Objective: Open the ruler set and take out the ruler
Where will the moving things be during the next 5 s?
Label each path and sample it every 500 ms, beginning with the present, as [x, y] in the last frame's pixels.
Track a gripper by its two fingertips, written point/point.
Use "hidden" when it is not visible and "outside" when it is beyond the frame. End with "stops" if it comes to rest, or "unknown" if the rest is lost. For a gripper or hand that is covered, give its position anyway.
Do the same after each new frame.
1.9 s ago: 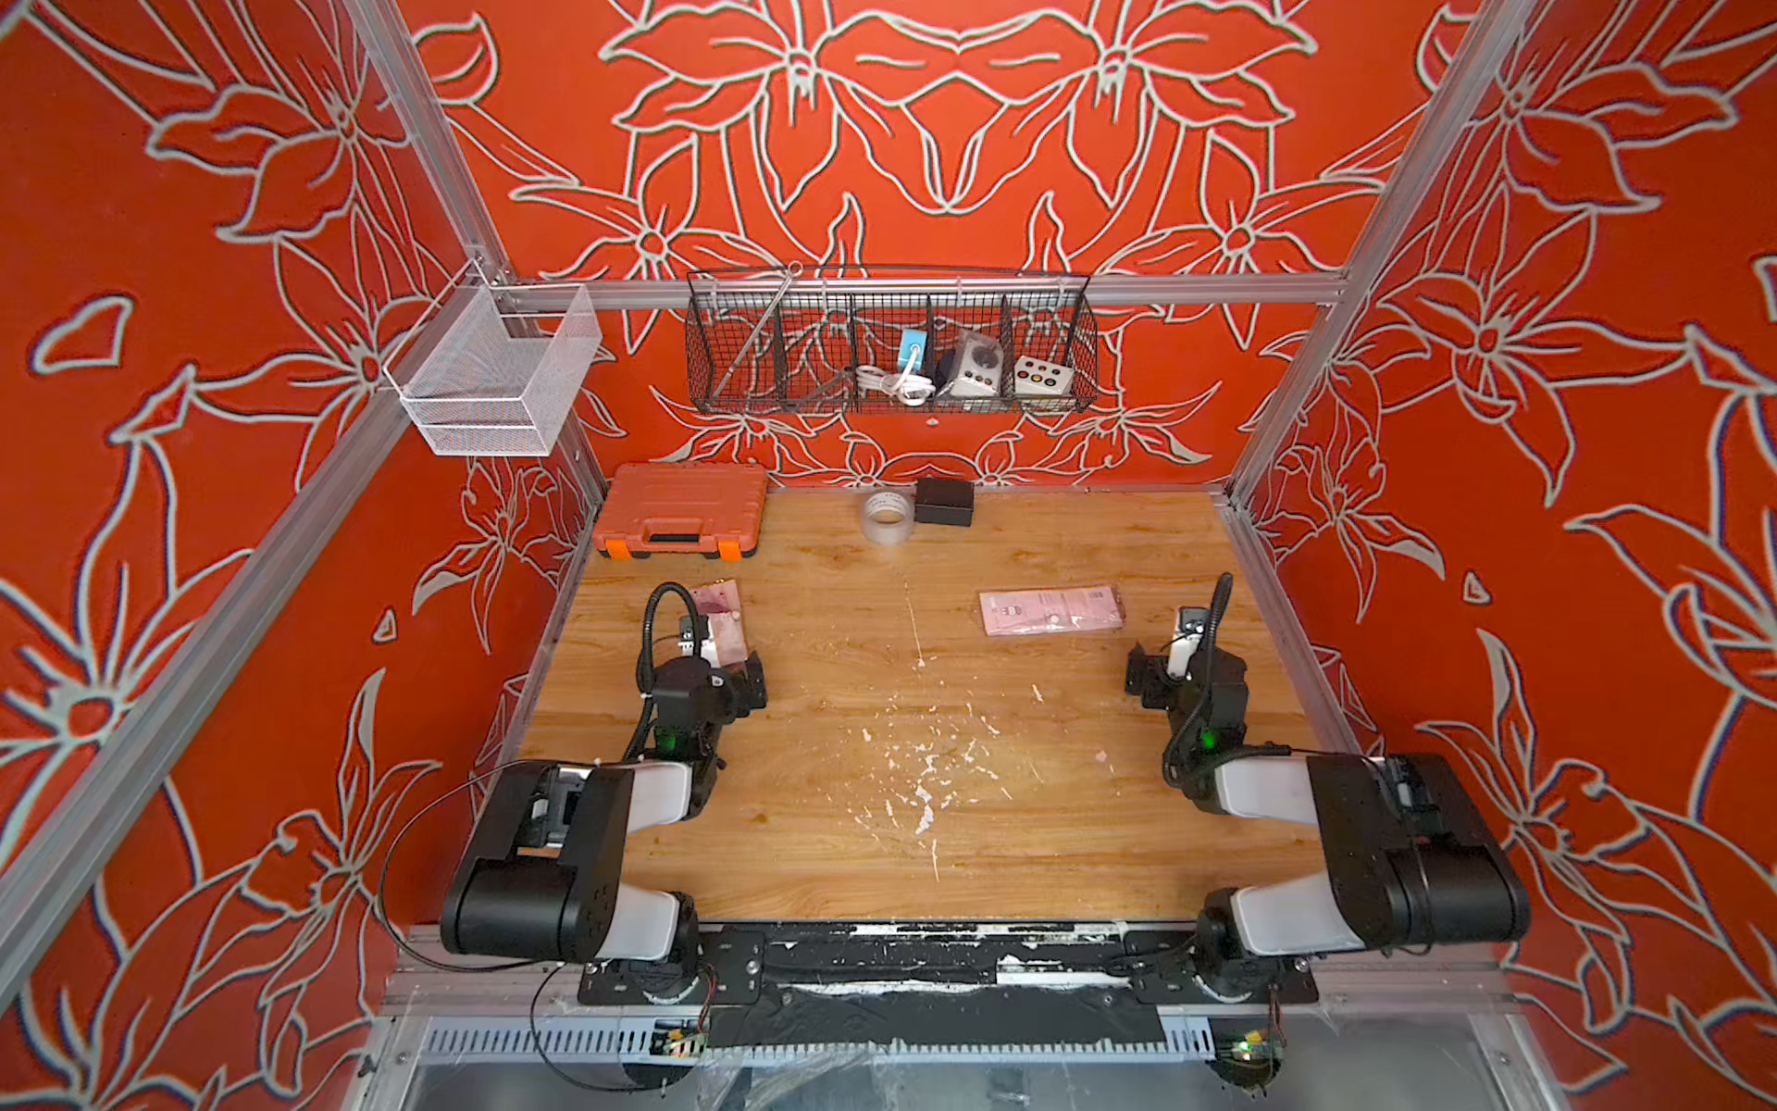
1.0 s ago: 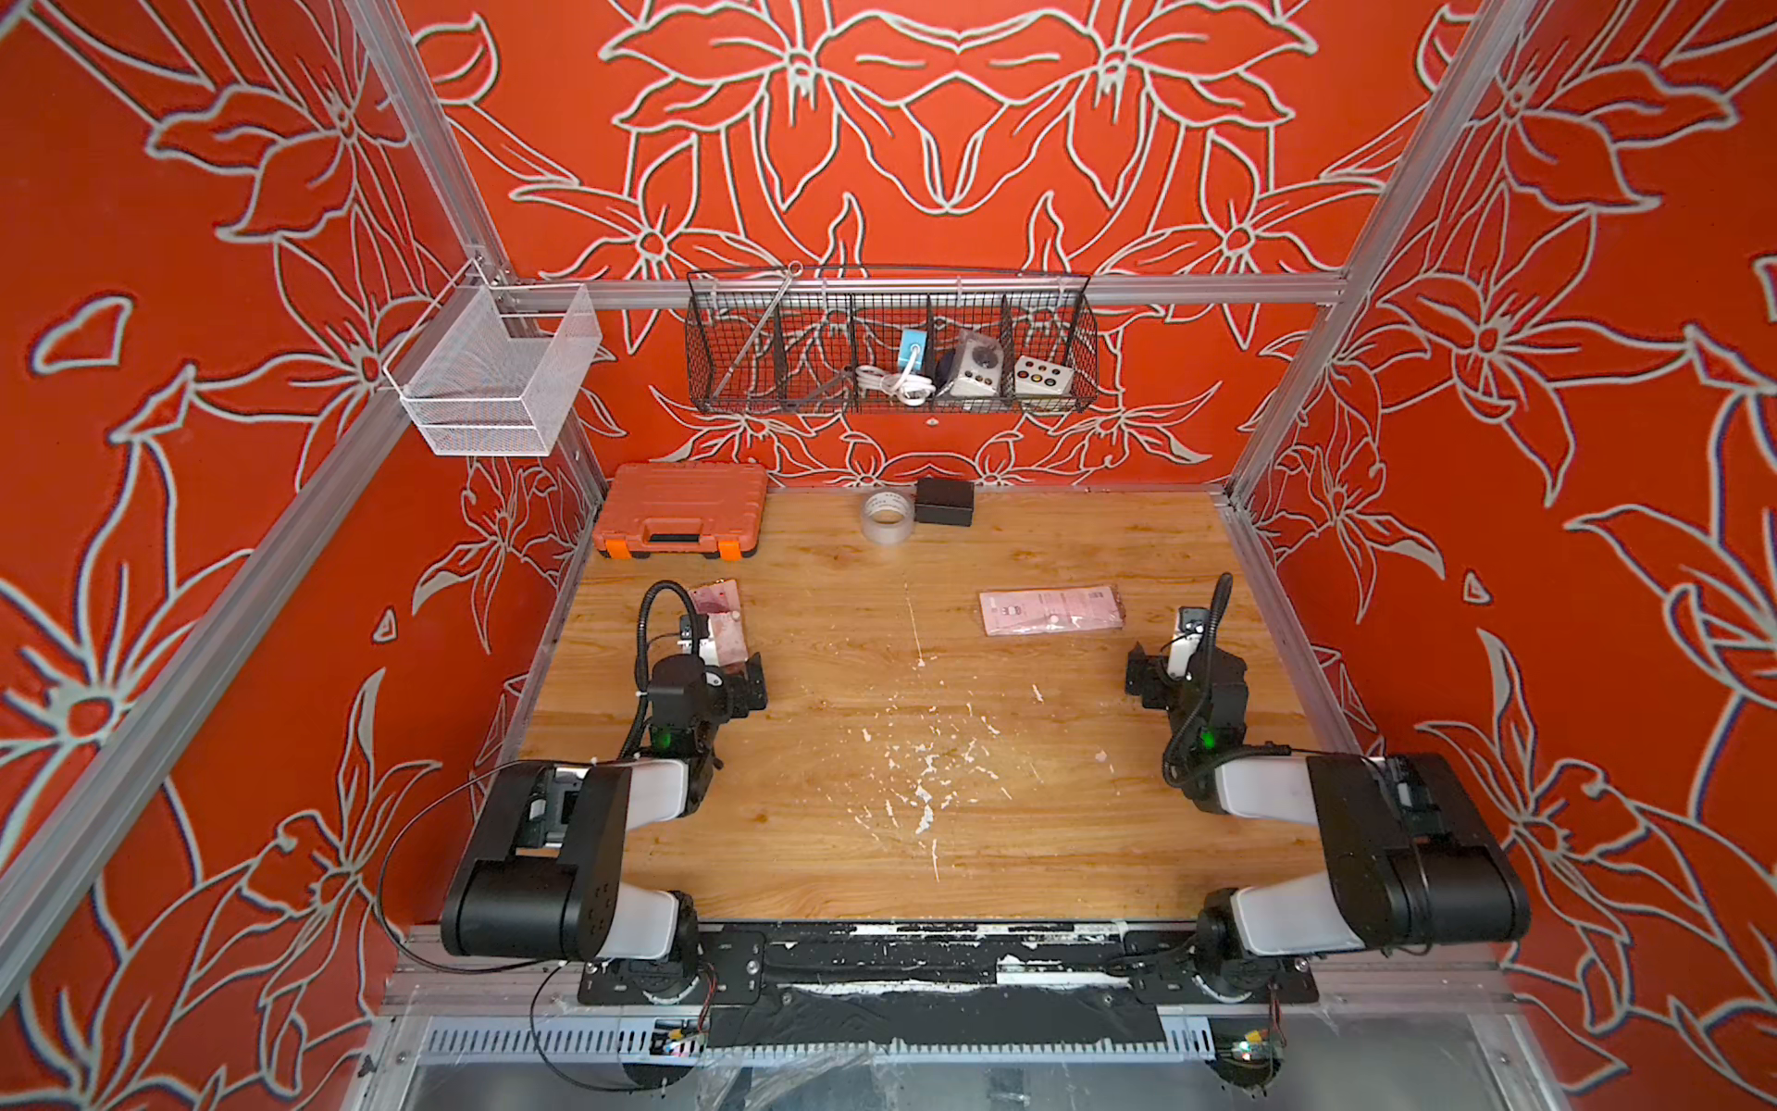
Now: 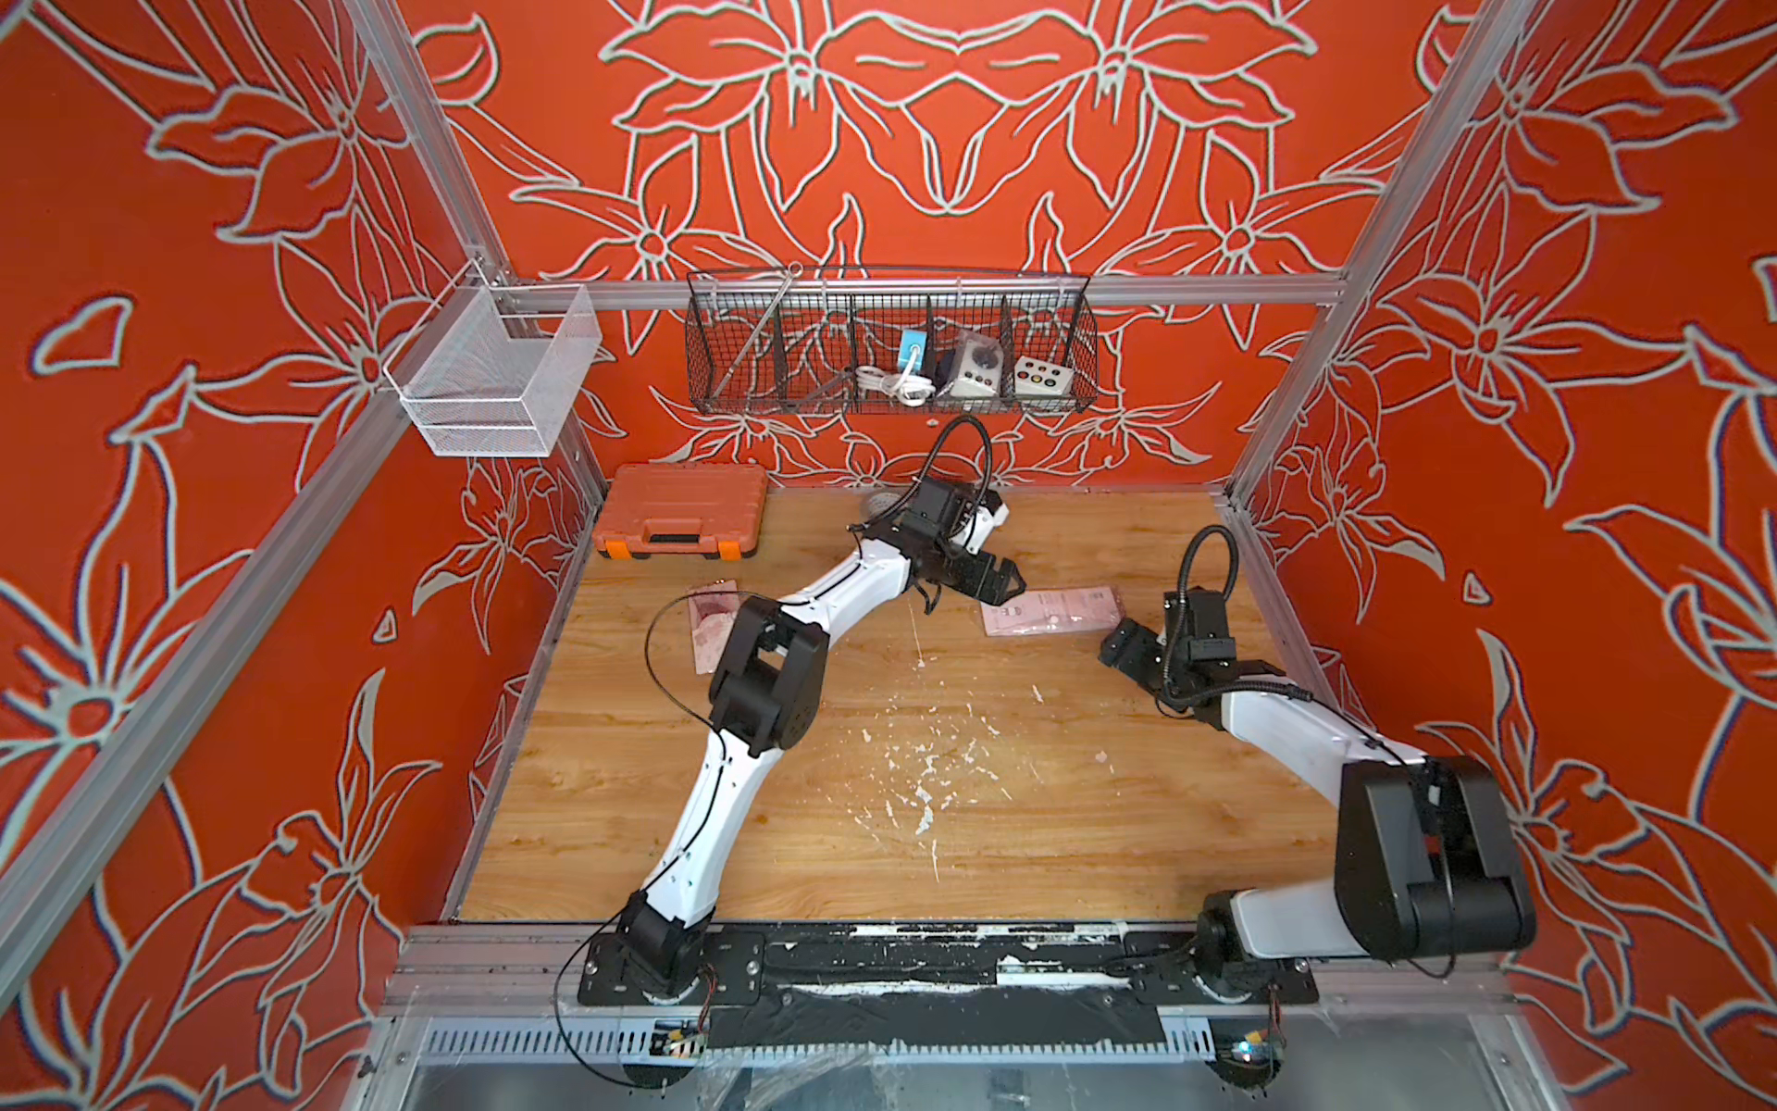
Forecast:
pink ruler set pouch: [1049, 611] [1049, 611] [1042, 613] [1030, 616] [1015, 619] [1000, 632] [969, 635] [928, 623] [904, 616] [901, 629] [902, 646]
robot's left gripper: [979, 566]/[1023, 584] [999, 591]/[1039, 605] [1019, 639]/[1047, 647] [989, 569]/[1031, 575] [987, 628]/[1015, 629] [981, 641]/[1000, 640] [875, 627]/[911, 607] [850, 630]/[864, 622] [900, 619]/[909, 621] [907, 625]/[909, 625] [909, 657]/[912, 657]
robot's right gripper: [1105, 642]/[1153, 674] [1103, 641]/[1144, 679] [1088, 605]/[1119, 641] [1064, 593]/[1081, 616] [1035, 604]/[1043, 617] [1019, 615]/[1019, 615] [1003, 613]/[1003, 613] [954, 602]/[954, 602] [918, 594]/[917, 595] [945, 605]/[957, 614] [940, 674]/[975, 666]

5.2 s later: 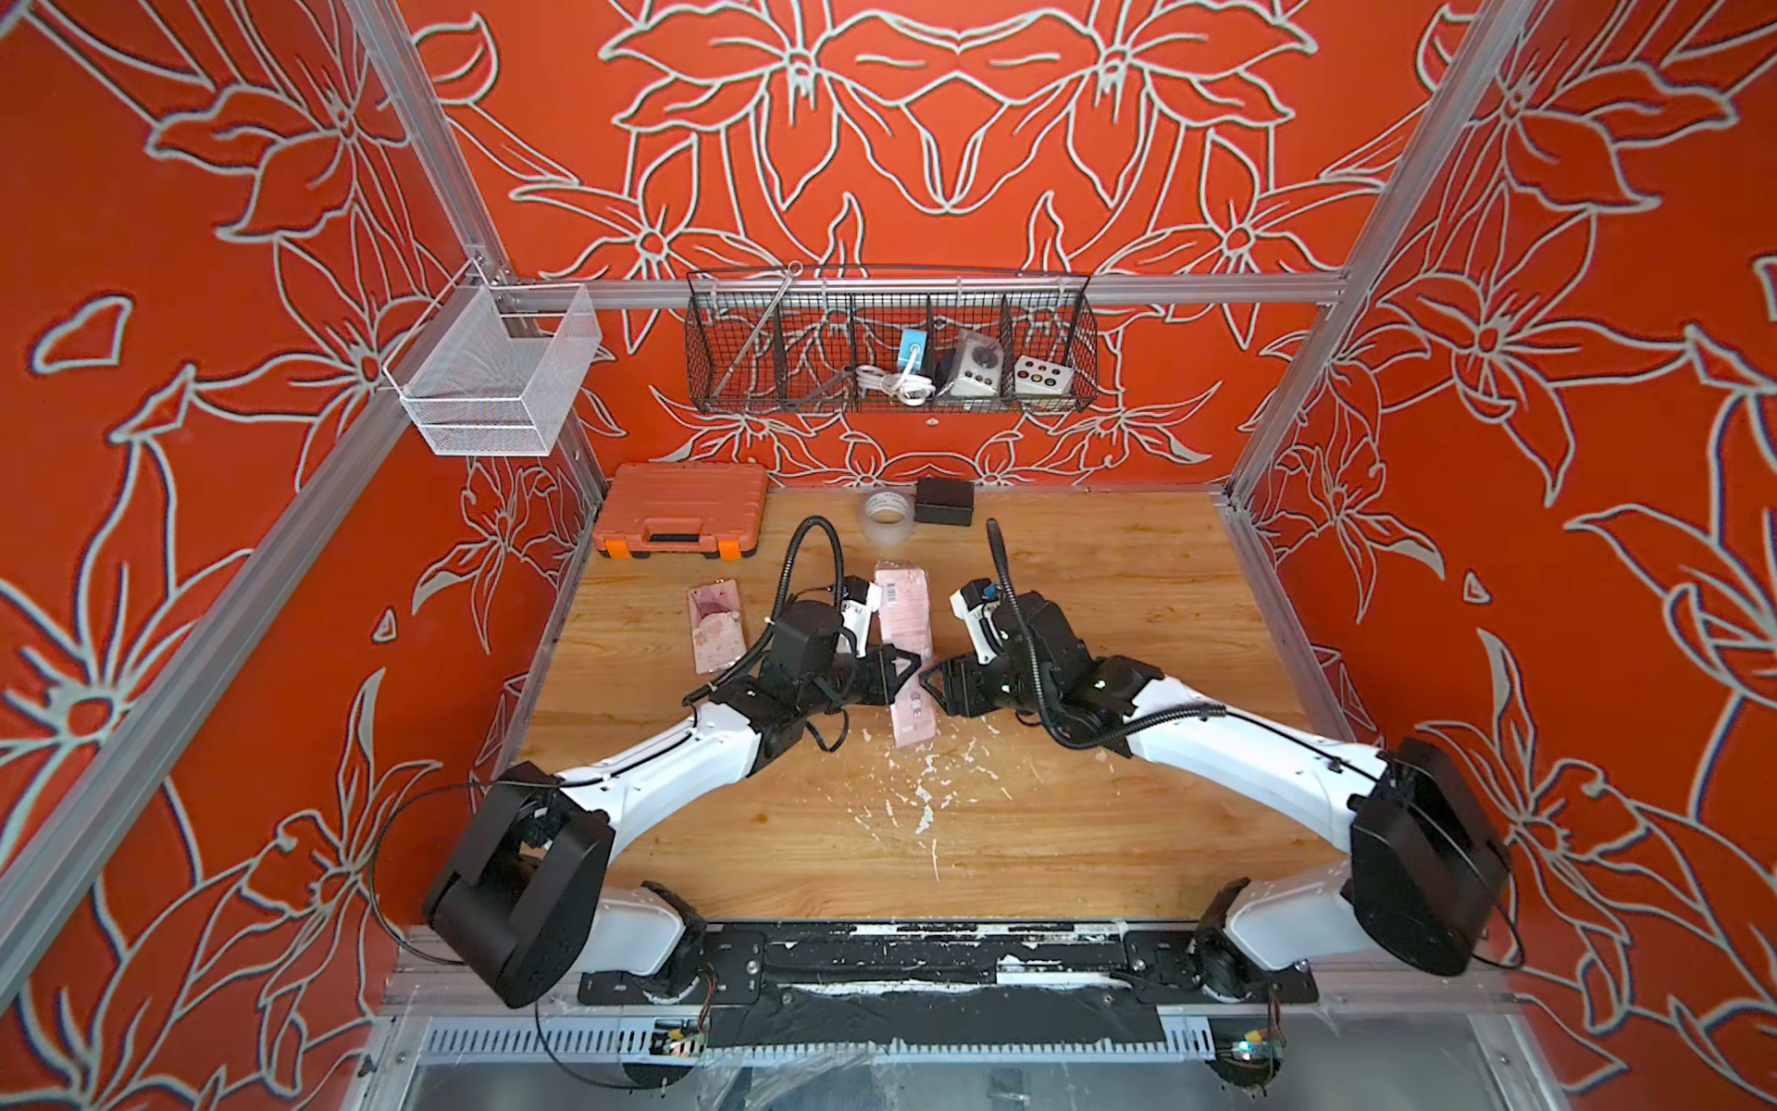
pink ruler set pouch: [905, 655] [905, 661] [908, 658] [914, 661] [914, 665] [914, 670] [914, 672] [915, 672] [917, 673] [919, 675] [952, 692]
robot's left gripper: [915, 662]/[918, 662] [916, 665]/[919, 665] [917, 664]/[920, 664] [920, 667]/[923, 667] [919, 670]/[922, 670] [919, 676]/[921, 677] [920, 682]/[922, 682] [921, 682]/[923, 683] [923, 680]/[925, 681] [913, 673]/[924, 676] [856, 672]/[887, 667]
robot's right gripper: [920, 680]/[955, 671] [928, 666]/[945, 661] [933, 661]/[934, 661] [941, 664]/[941, 664] [951, 666]/[951, 666] [967, 659]/[983, 661] [953, 655]/[979, 647] [948, 664]/[960, 661] [943, 665]/[944, 665] [953, 661]/[954, 661] [968, 687]/[968, 687]

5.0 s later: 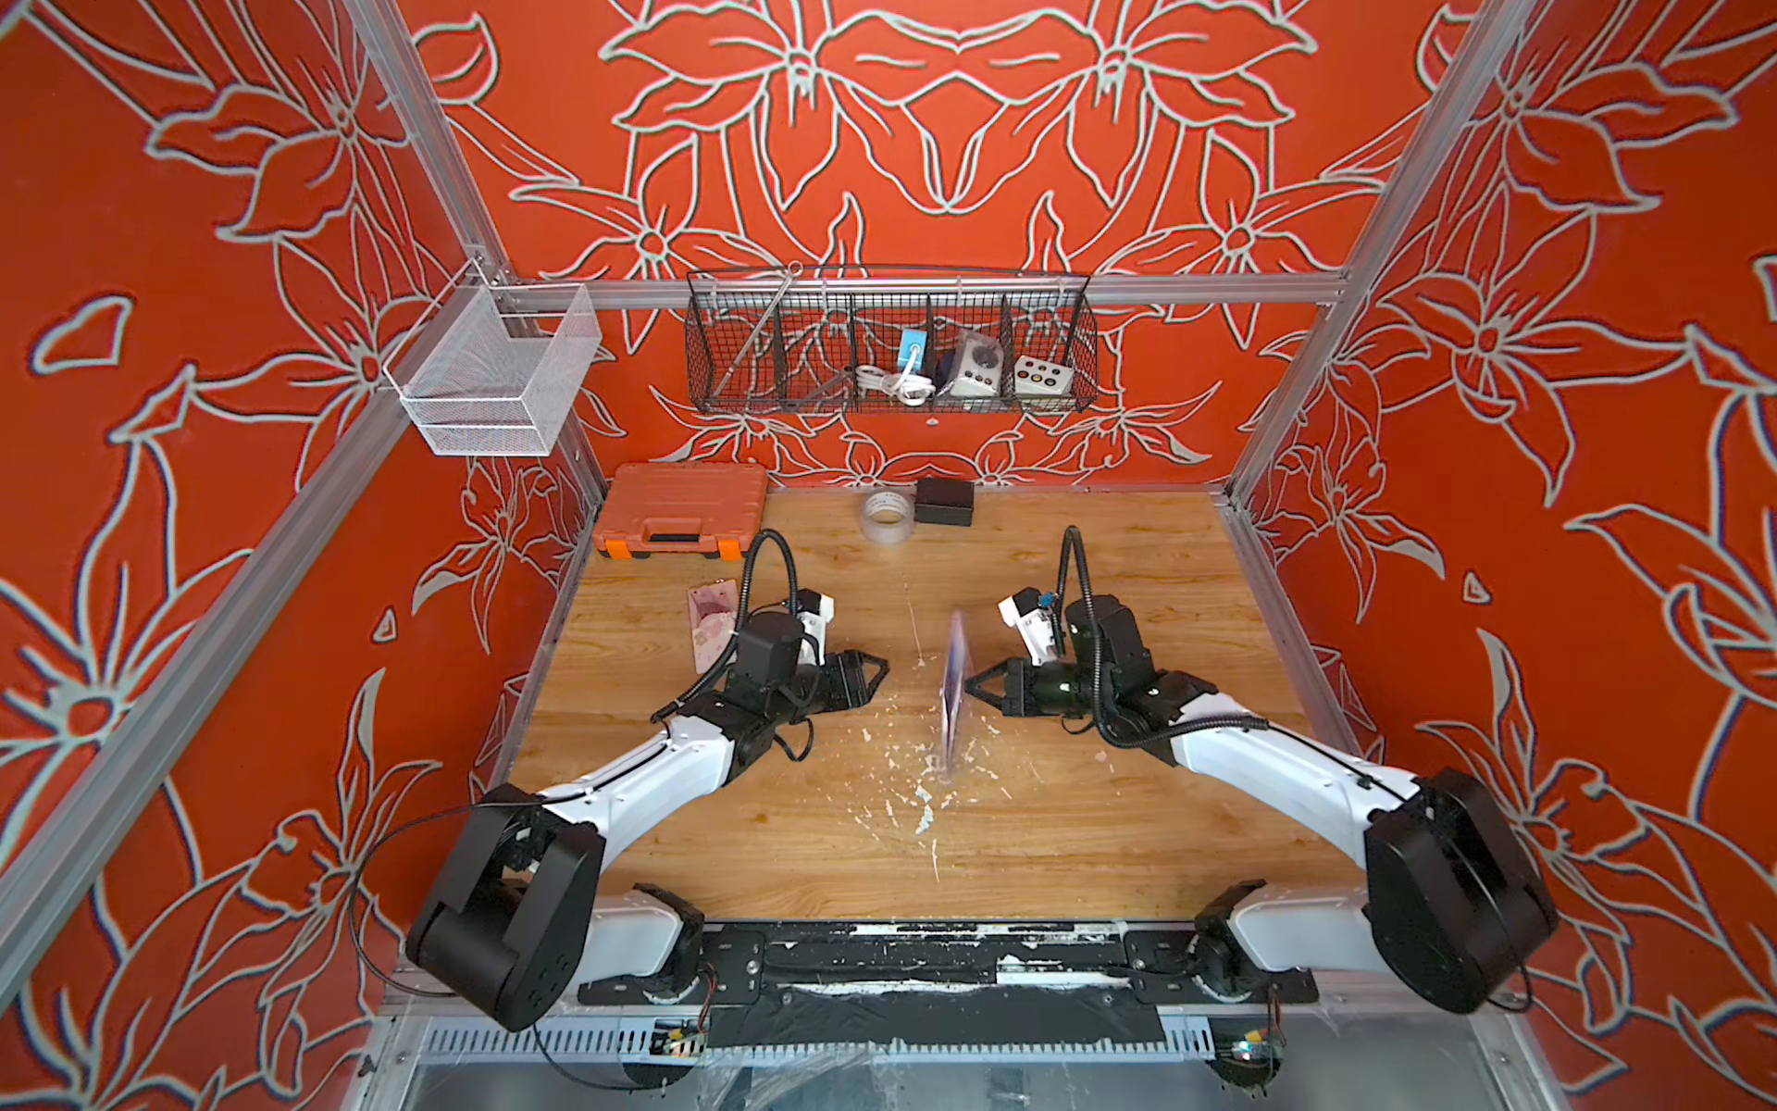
robot's left gripper: [856, 672]/[887, 667] [904, 666]/[936, 668] [929, 690]/[951, 693] [928, 688]/[944, 690] [931, 690]/[932, 690] [918, 675]/[919, 675] [911, 687]/[933, 694] [932, 691]/[946, 697] [916, 687]/[929, 692] [929, 695]/[931, 695] [909, 703]/[910, 704]

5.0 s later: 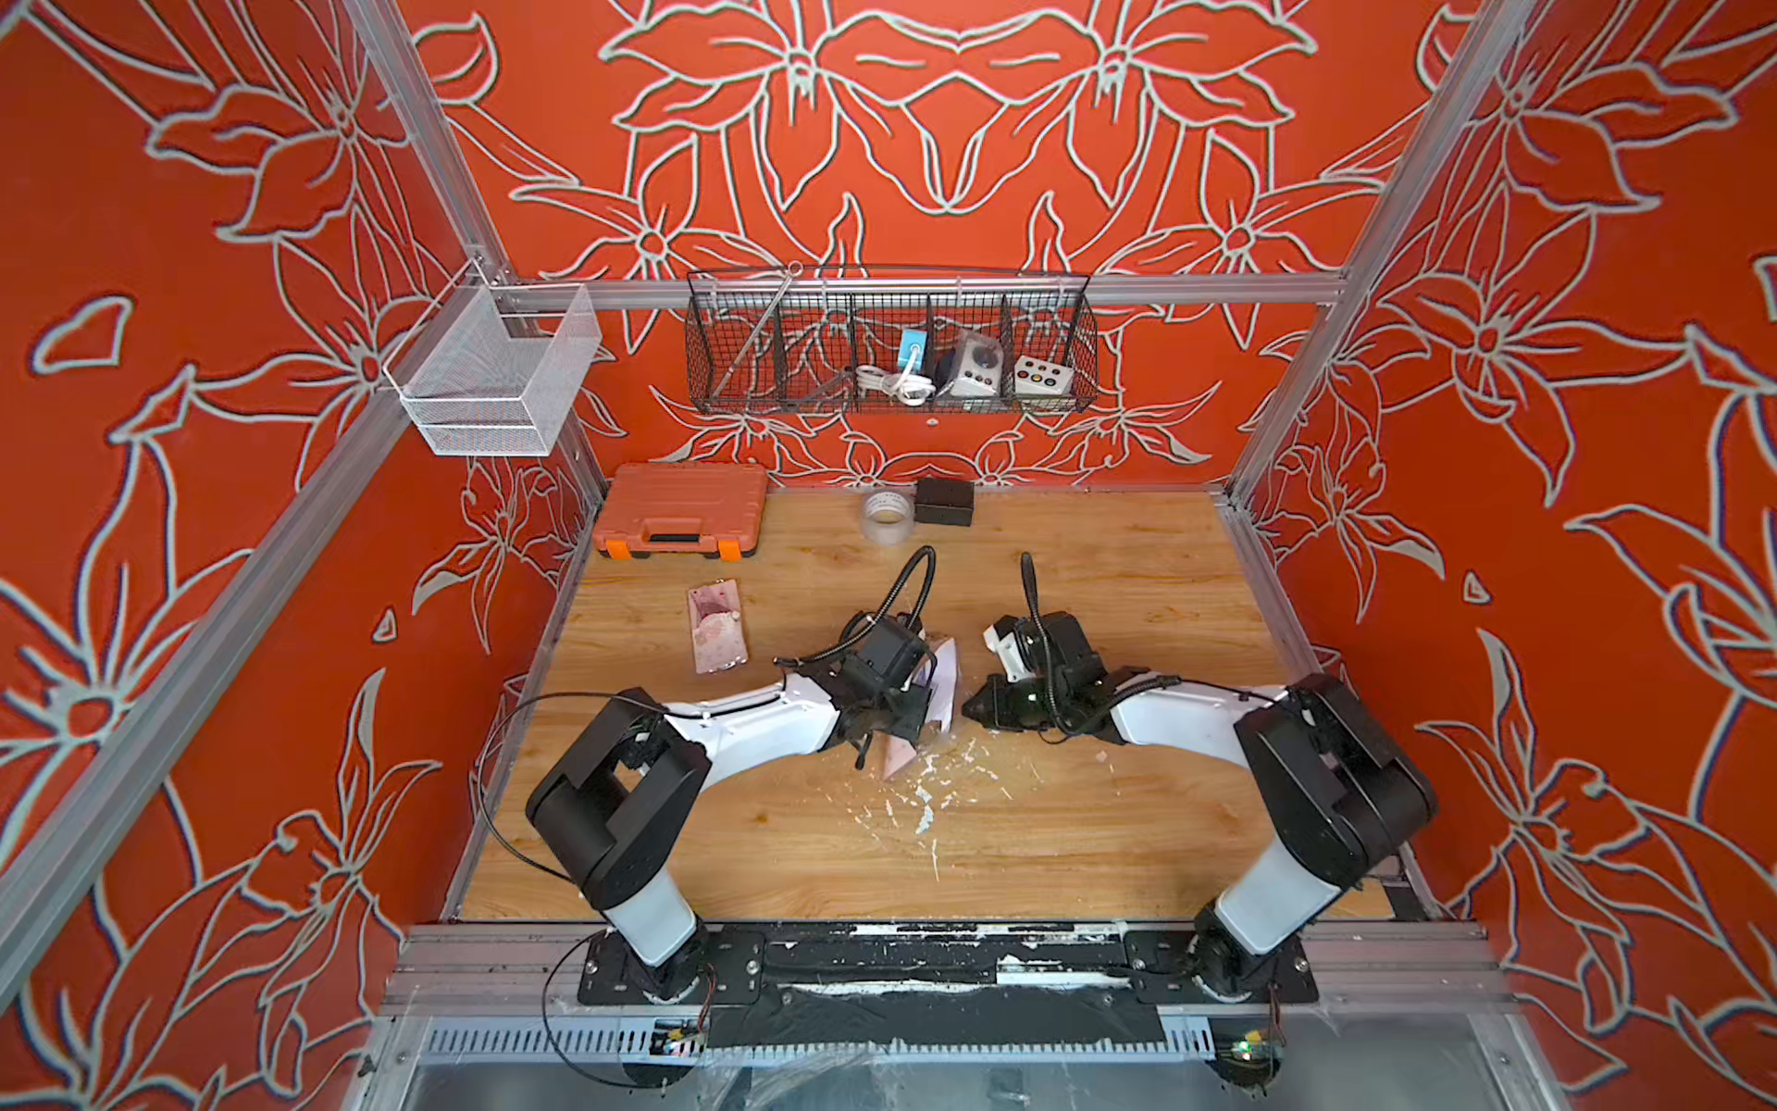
robot's right gripper: [966, 710]/[967, 710] [975, 685]/[991, 686] [959, 674]/[969, 676] [943, 675]/[952, 677] [946, 679]/[947, 679] [955, 661]/[955, 661] [939, 676]/[951, 678] [940, 676]/[941, 676] [958, 644]/[958, 644] [947, 660]/[957, 661] [937, 681]/[954, 683]

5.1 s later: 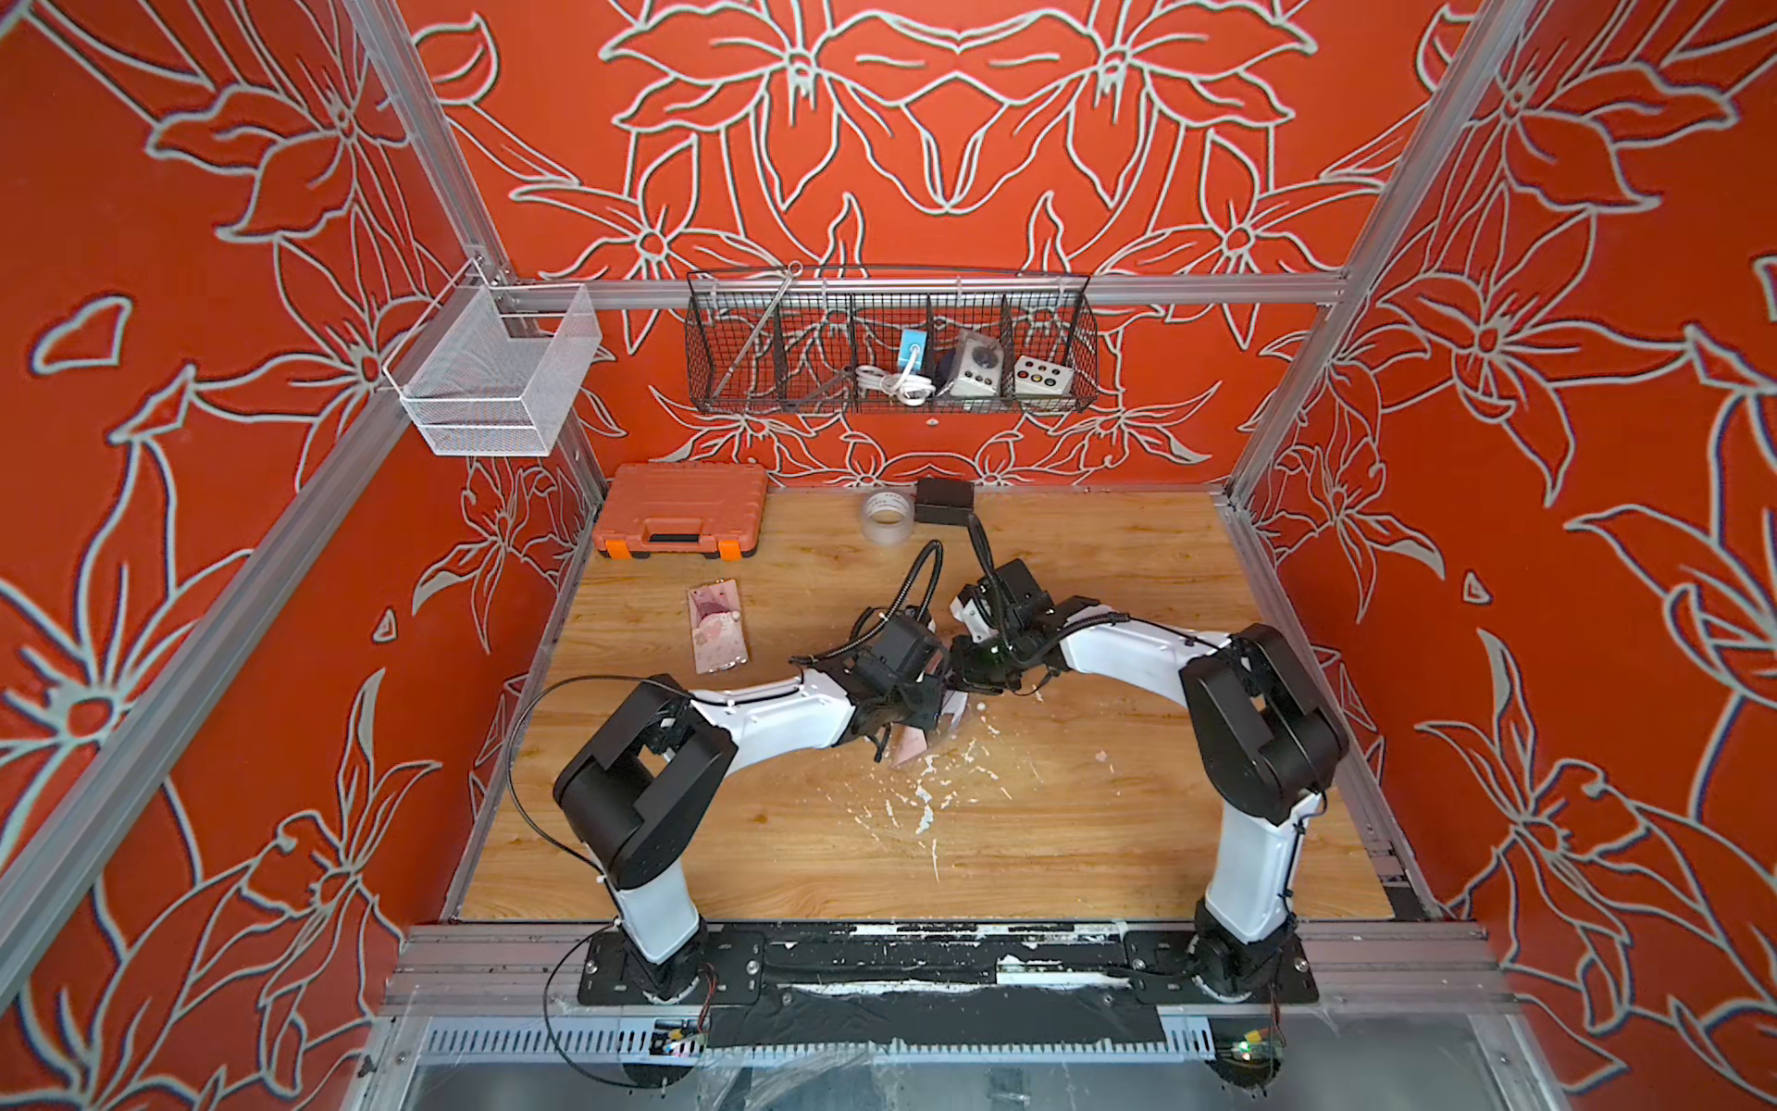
robot's right gripper: [938, 683]/[950, 685] [939, 674]/[941, 674] [952, 664]/[954, 664] [950, 662]/[954, 662] [945, 663]/[949, 664] [947, 663]/[947, 663] [950, 662]/[950, 662] [960, 643]/[971, 645] [951, 659]/[958, 660] [953, 660]/[954, 660] [952, 647]/[960, 648]

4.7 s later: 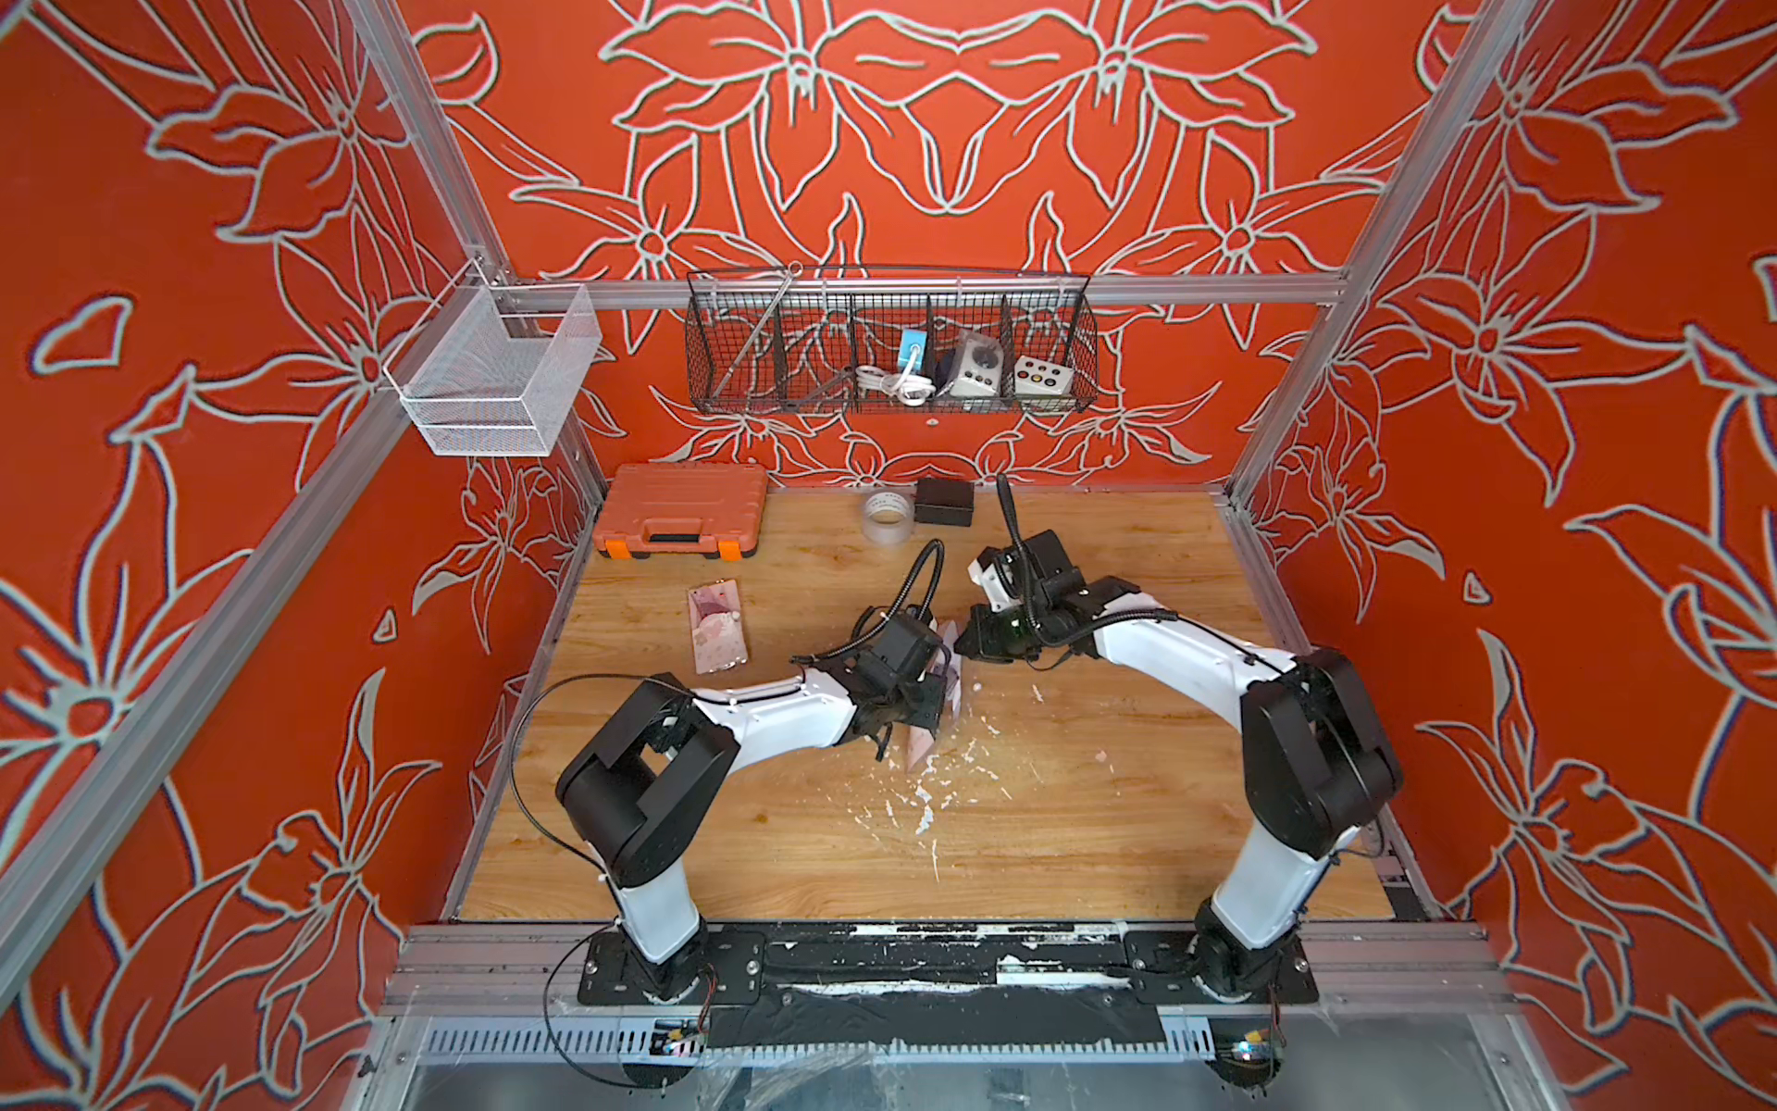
translucent triangle ruler: hidden hidden hidden hidden hidden [958, 667] [993, 646] [1069, 607] [1057, 626] [1055, 630] hidden
robot's right gripper: [957, 648]/[957, 648] [948, 654]/[958, 655] [952, 655]/[952, 655] [945, 657]/[958, 658] [945, 665]/[946, 665] [962, 644]/[962, 644] [998, 629]/[998, 629] [1092, 588]/[1092, 588] [1078, 597]/[1090, 606] [1036, 598]/[1047, 605] [955, 672]/[964, 675]

